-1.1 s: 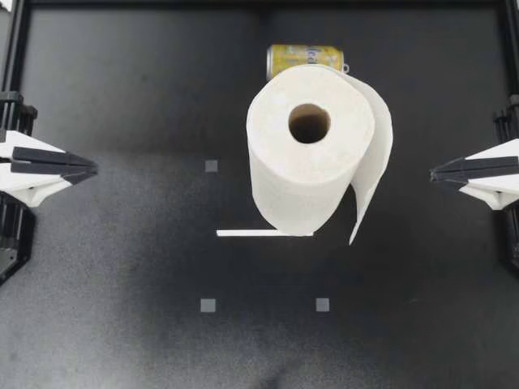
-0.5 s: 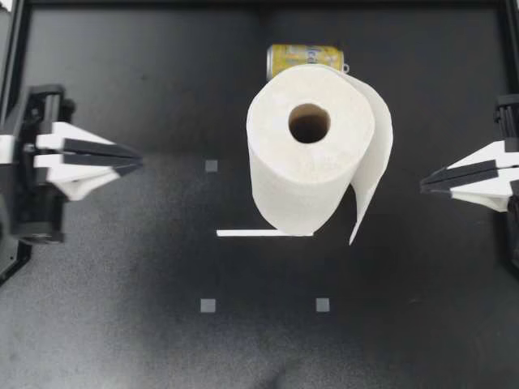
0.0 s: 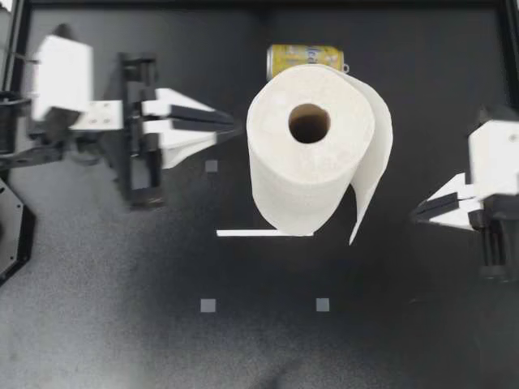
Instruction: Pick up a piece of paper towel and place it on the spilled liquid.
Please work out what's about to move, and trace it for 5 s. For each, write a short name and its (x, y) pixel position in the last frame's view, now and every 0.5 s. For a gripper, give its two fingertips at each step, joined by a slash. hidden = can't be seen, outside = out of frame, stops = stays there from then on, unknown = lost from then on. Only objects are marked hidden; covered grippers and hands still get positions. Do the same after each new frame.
white paper towel sheet: (370, 159) (370, 159) (370, 159) (370, 159) (371, 157) (374, 154) (379, 148) (381, 162) (387, 172) (410, 199) (405, 166)
robot's left gripper: (240, 121)/(240, 125) (291, 109)/(291, 113) (286, 116)/(286, 120) (286, 117)/(287, 121) (284, 118)/(285, 121) (283, 119)/(283, 123) (282, 120)/(283, 123) (280, 121)/(280, 124) (276, 119)/(276, 123) (274, 118)/(275, 121) (273, 115)/(274, 118)
robot's right gripper: (420, 217)/(420, 213) (441, 228)/(443, 224) (401, 254)/(407, 250) (346, 262)/(412, 233) (336, 227)/(400, 209) (347, 195)/(412, 182) (365, 172)/(406, 164) (389, 166)/(389, 166) (419, 185)/(419, 185) (466, 193)/(466, 193) (441, 145)/(441, 145)

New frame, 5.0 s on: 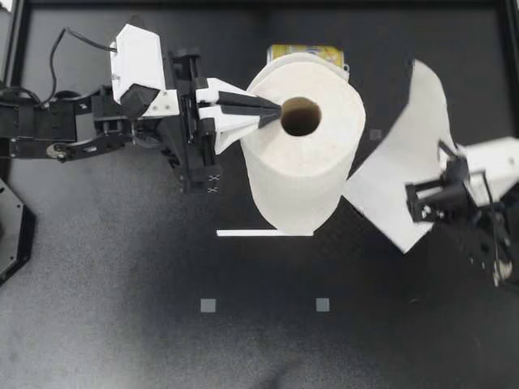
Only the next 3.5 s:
white paper towel sheet: (405, 166) (399, 134) (397, 102) (386, 86) (382, 79) stops
robot's left gripper: (273, 115)/(274, 118) (281, 111)/(282, 114) (287, 97)/(288, 101) (282, 90)/(282, 94) (278, 90)/(279, 95) (277, 91)/(278, 95) (276, 92)/(277, 96) (259, 97)/(259, 102)
robot's right gripper: (441, 145)/(441, 145) (425, 102)/(425, 102) (422, 71)/(422, 71) (387, 59)/(387, 59) (379, 52)/(381, 50) (370, 53)/(408, 33) (397, 51)/(438, 26) (408, 92)/(450, 62)

